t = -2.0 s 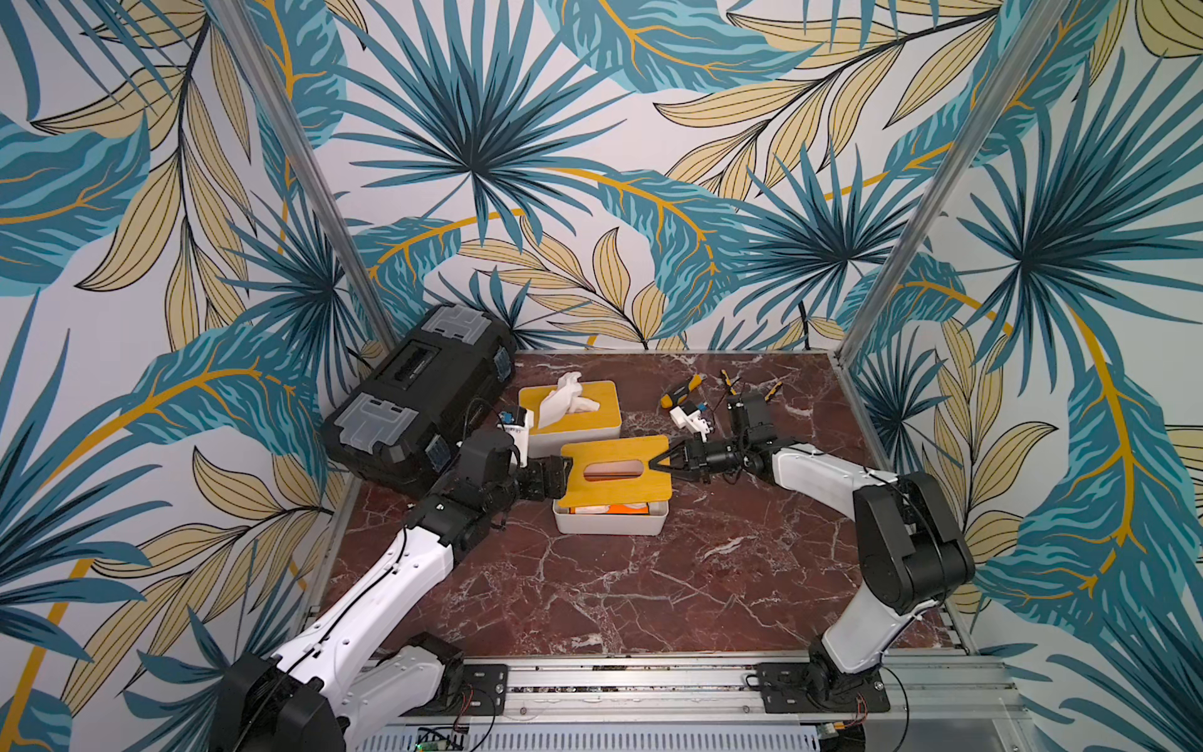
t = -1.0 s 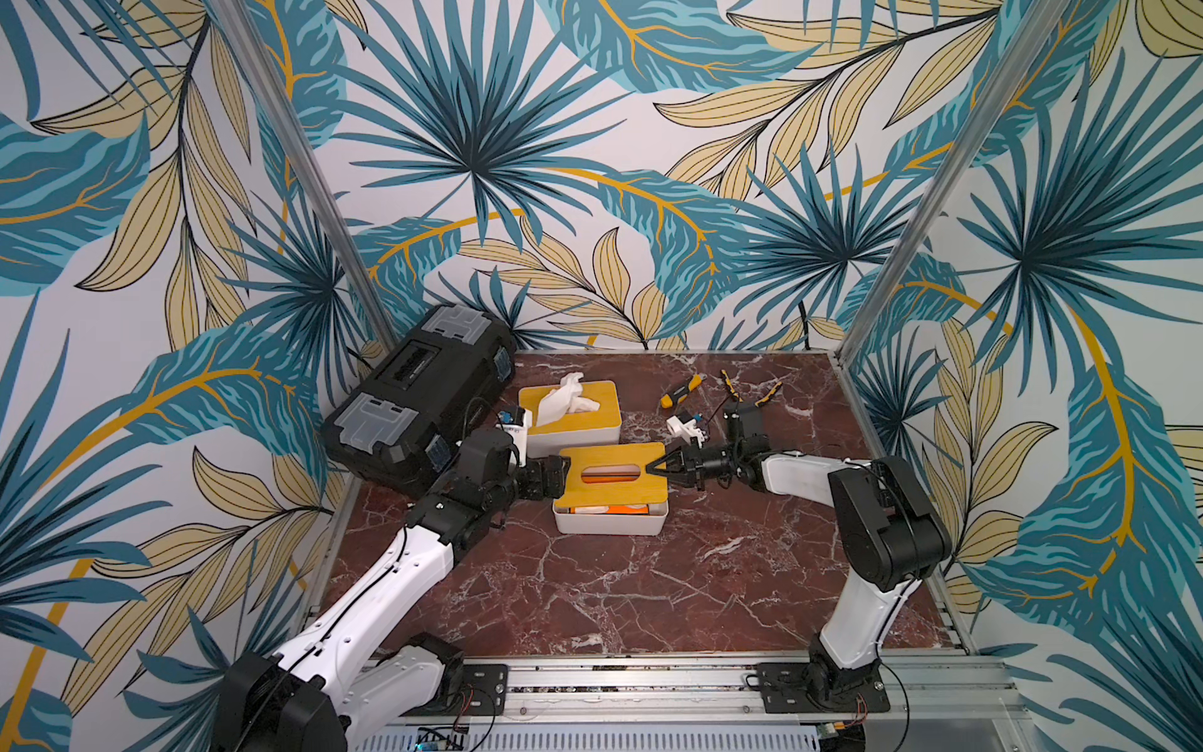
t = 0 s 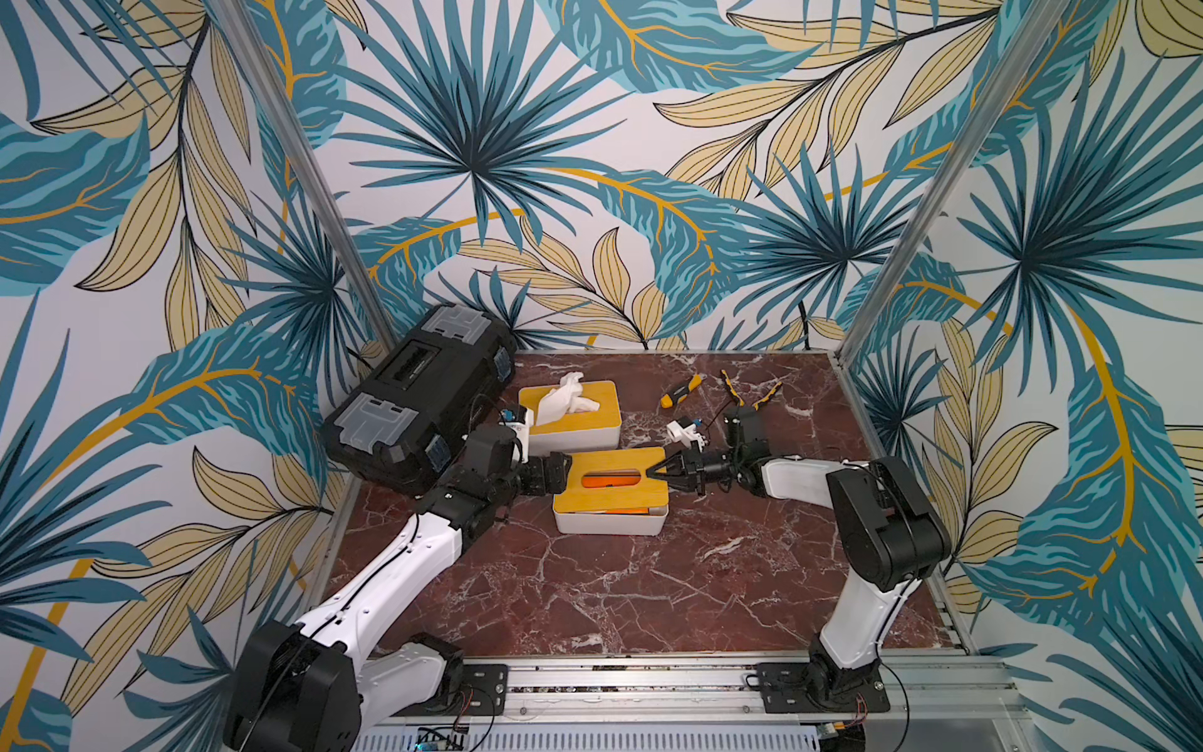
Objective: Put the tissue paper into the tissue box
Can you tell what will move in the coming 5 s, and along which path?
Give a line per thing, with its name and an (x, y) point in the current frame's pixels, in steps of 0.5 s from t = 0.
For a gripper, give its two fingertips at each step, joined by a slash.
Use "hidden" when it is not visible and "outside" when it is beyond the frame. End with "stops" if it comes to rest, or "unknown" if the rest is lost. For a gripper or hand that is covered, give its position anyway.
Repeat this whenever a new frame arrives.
robot's left gripper: (525, 458)/(570, 459) (539, 467)/(580, 467) (549, 476)/(588, 473) (552, 476)/(588, 473) (552, 484)/(584, 482) (556, 482)/(582, 480) (555, 477)/(579, 476) stops
robot's right gripper: (647, 475)/(647, 476) (647, 475)/(647, 476) (646, 476)/(646, 477) (645, 477)/(645, 478) (644, 477)/(644, 478) (643, 479)/(643, 480) (642, 478)/(643, 482) (649, 482)/(652, 488) (668, 483)/(678, 492) stops

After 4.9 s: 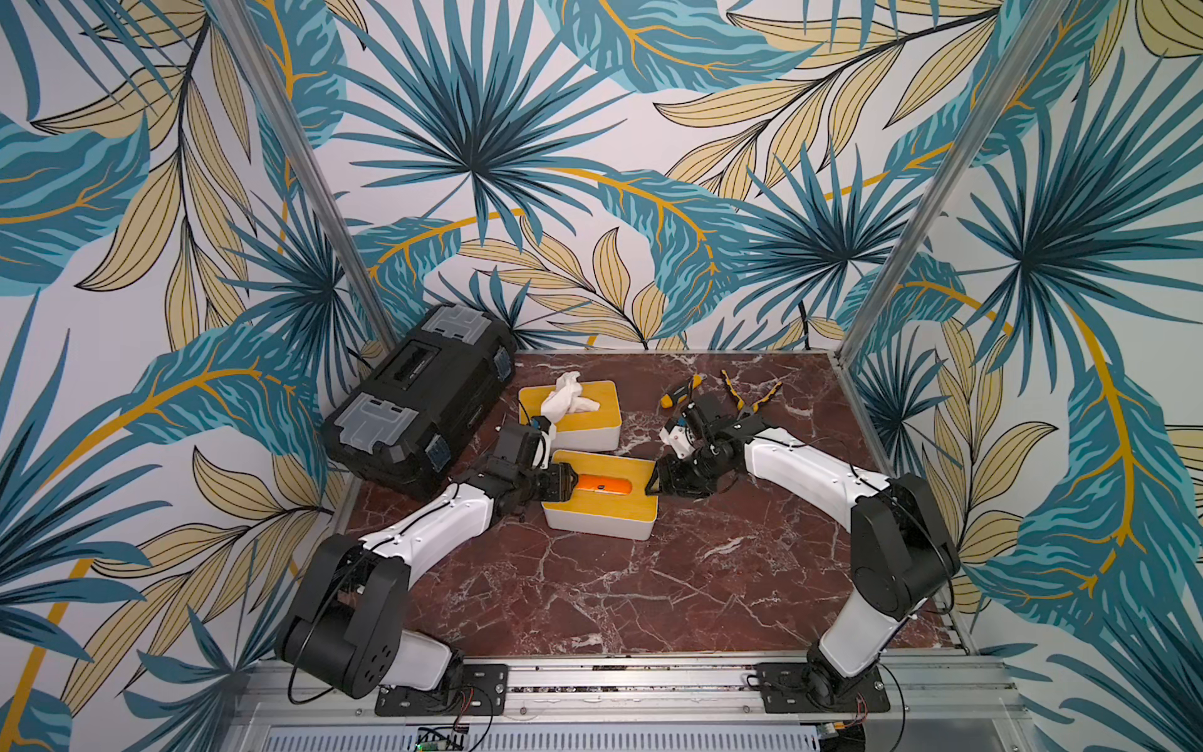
robot's left gripper: (551, 477)/(577, 479) (563, 459)/(599, 466) (578, 477)/(604, 486) (590, 478)/(611, 484) (589, 484)/(610, 491) (594, 485)/(614, 491) (597, 487)/(607, 490) (599, 484)/(600, 484) (608, 476)/(609, 476) (563, 457)/(604, 464) (533, 469)/(581, 474)
robot's right gripper: (649, 493)/(670, 495) (646, 492)/(668, 492) (641, 492)/(663, 491) (640, 493)/(661, 493) (640, 493)/(661, 493) (640, 493)/(661, 493) (640, 494)/(661, 494) (641, 495)/(662, 495) (641, 496)/(662, 496) (642, 479)/(666, 476) (616, 467)/(640, 460)

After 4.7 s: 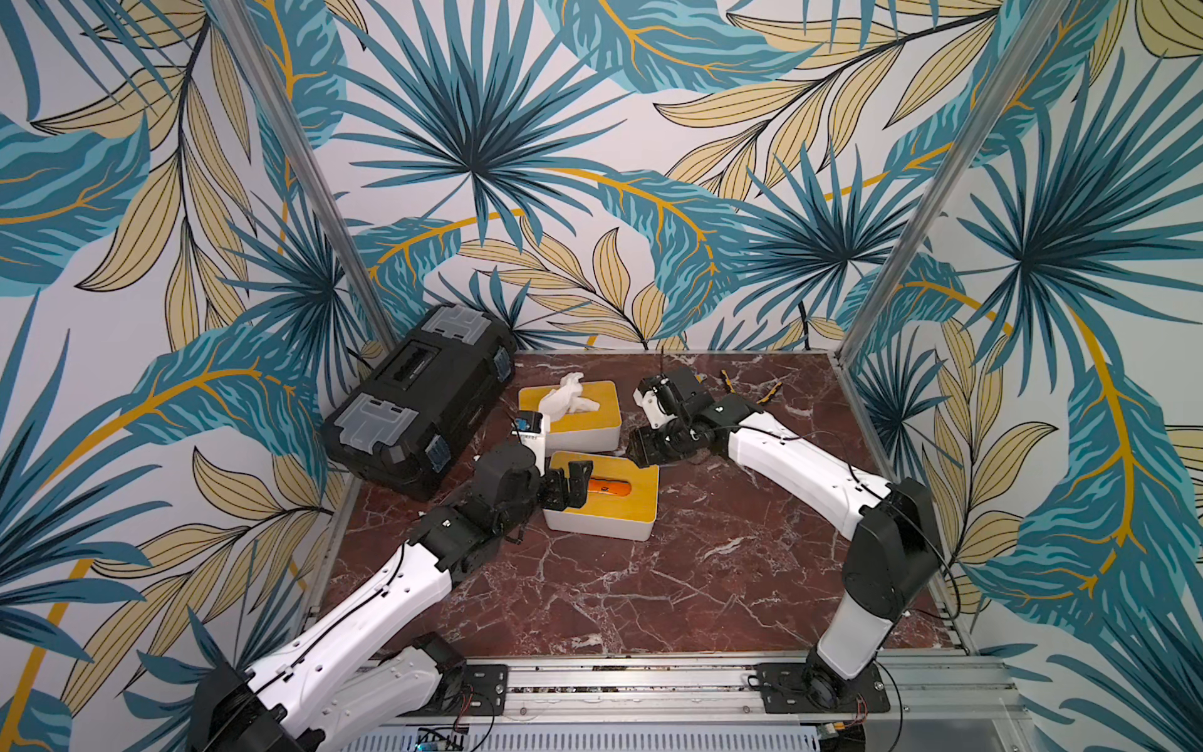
yellow slotted lid: (603, 487) (599, 499) (587, 522) stops
white tissue box base: (603, 502) (599, 513) (589, 533) stops
orange tissue paper pack: (603, 494) (599, 507) (587, 528) stops
robot's left gripper: (544, 460)/(591, 465) (530, 466)/(579, 472) (526, 466)/(575, 476) (500, 473)/(551, 477) (499, 475)/(549, 478) (500, 474)/(551, 477) (510, 472)/(558, 477) (561, 493)/(588, 505) (568, 499)/(590, 510) stops
robot's right gripper: (627, 455)/(652, 449) (614, 479)/(636, 474) (599, 519)/(623, 513) (580, 509)/(609, 490) (576, 528)/(613, 502) (588, 517)/(619, 490) (581, 506)/(613, 482) (596, 485)/(632, 460) (636, 482)/(675, 462) (665, 475)/(707, 467) (661, 472)/(703, 467)

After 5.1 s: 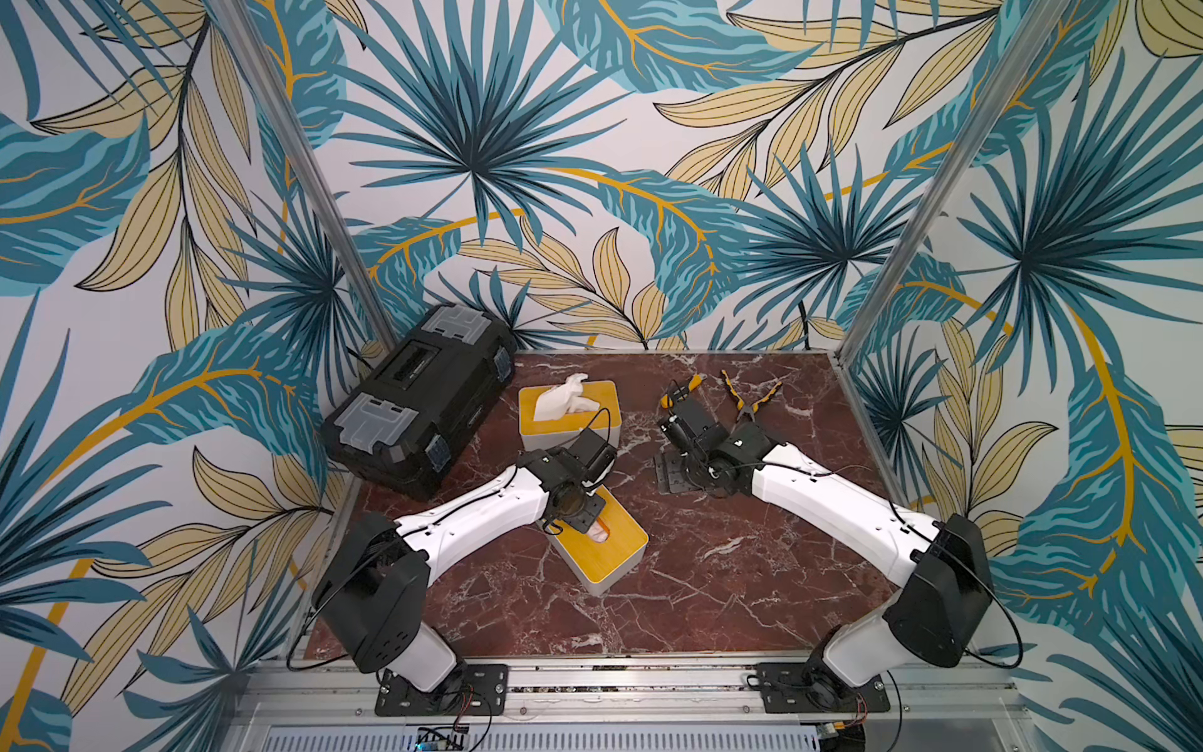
robot's left gripper: (574, 505)/(586, 514) (574, 515)/(575, 516) (576, 499)/(577, 500) (568, 489)/(587, 499) (504, 460)/(550, 461) (510, 468)/(554, 468) (514, 470)/(557, 470) (514, 469)/(560, 468) (522, 468)/(564, 462) (495, 455)/(540, 446) (485, 457)/(532, 448)
robot's right gripper: (662, 474)/(703, 468) (665, 477)/(706, 472) (665, 475)/(707, 471) (650, 482)/(693, 477) (581, 514)/(623, 495) (577, 514)/(584, 510) (584, 502)/(593, 496) (596, 511)/(637, 484) (568, 567)/(614, 541) (486, 615)/(532, 582) (503, 582)/(550, 556)

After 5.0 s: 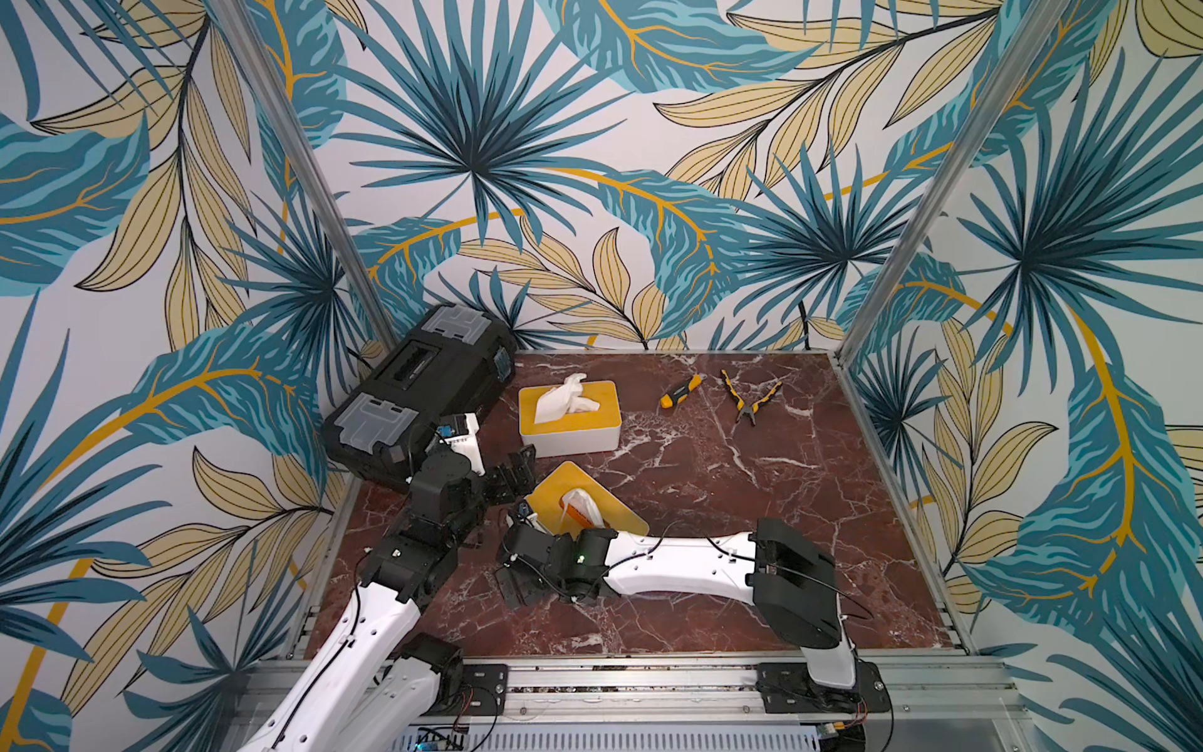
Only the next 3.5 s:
yellow slotted lid: (586, 513) (611, 483) (615, 472) stops
white tissue box base: (586, 526) (611, 498) (615, 487) stops
orange tissue paper pack: (585, 517) (611, 487) (615, 476) stops
robot's left gripper: (485, 457)/(532, 448) (484, 461)/(531, 452) (477, 460)/(526, 450) (437, 444)/(491, 433) (431, 450)/(483, 444) (445, 450)/(494, 448) stops
robot's right gripper: (503, 582)/(550, 556) (555, 549)/(601, 530) (576, 529)/(623, 514) (682, 439)/(736, 437) (771, 448)/(822, 459) (758, 453)/(808, 457) (757, 446)/(804, 448) (755, 446)/(802, 448)

